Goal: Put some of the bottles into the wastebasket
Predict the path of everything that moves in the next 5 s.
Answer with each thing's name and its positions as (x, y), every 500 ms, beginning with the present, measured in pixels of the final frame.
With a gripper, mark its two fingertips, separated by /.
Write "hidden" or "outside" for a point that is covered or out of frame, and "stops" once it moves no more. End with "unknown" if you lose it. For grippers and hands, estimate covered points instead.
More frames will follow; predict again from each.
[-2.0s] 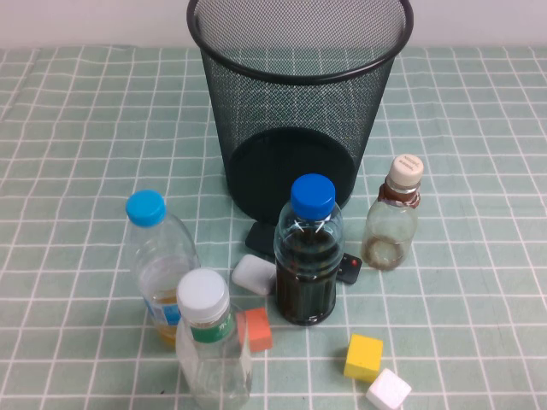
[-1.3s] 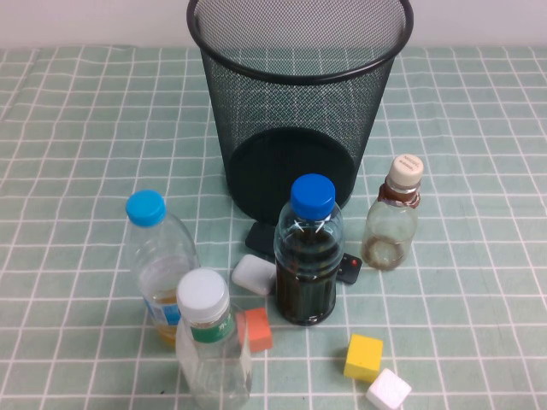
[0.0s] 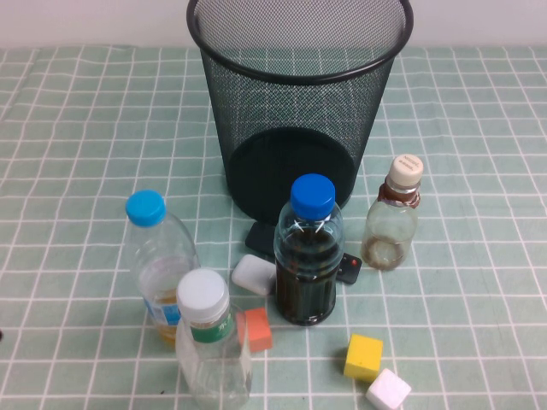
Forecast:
clear bottle with white cap and green neck label: (214, 343) (214, 343) (214, 343) (214, 343) (214, 343) (229, 344) (304, 349) (318, 202) (298, 15) (294, 75) (289, 108)
left gripper: outside (94, 284)/(104, 296) (134, 264)/(162, 288) (174, 244)/(220, 281) (207, 231)/(266, 275) (228, 245)/(282, 282) (325, 247)/(377, 295) outside outside (335, 0)/(349, 10) (335, 14)/(351, 34)

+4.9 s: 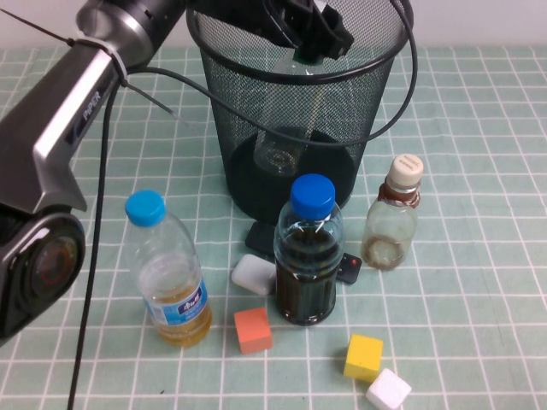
clear bottle with white cap and green neck label: (291, 102) (278, 128) (279, 133) (278, 139) (276, 143) (276, 143) (277, 140) (277, 140) (277, 140) (261, 137) (280, 135)
small clear bottle with beige cap and brown neck label: (392, 217) (392, 217) (392, 217) (392, 217) (392, 217) (392, 218) (390, 222) (474, 153) hidden (319, 29) (330, 88)
left gripper: (338, 17)/(352, 40) (325, 0)/(345, 10) outside outside outside (38, 356)/(53, 367) (48, 367)/(62, 377) (51, 371)/(65, 381) stops
right gripper: outside outside outside outside (453, 160)/(474, 200) (405, 152)/(420, 192) (387, 170)/(390, 201) (460, 83)/(458, 104) outside outside (306, 5)/(313, 31)

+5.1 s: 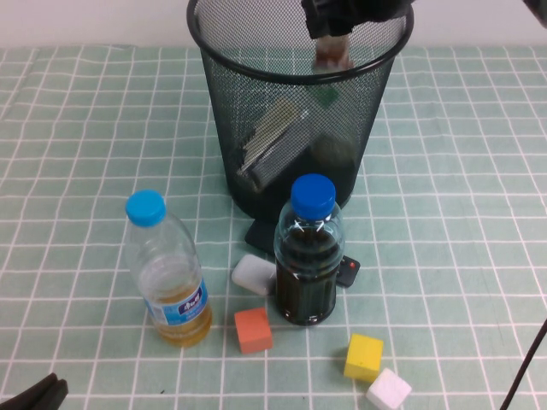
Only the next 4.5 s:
small clear bottle with beige cap and brown neck label: (332, 102) (316, 162) stops

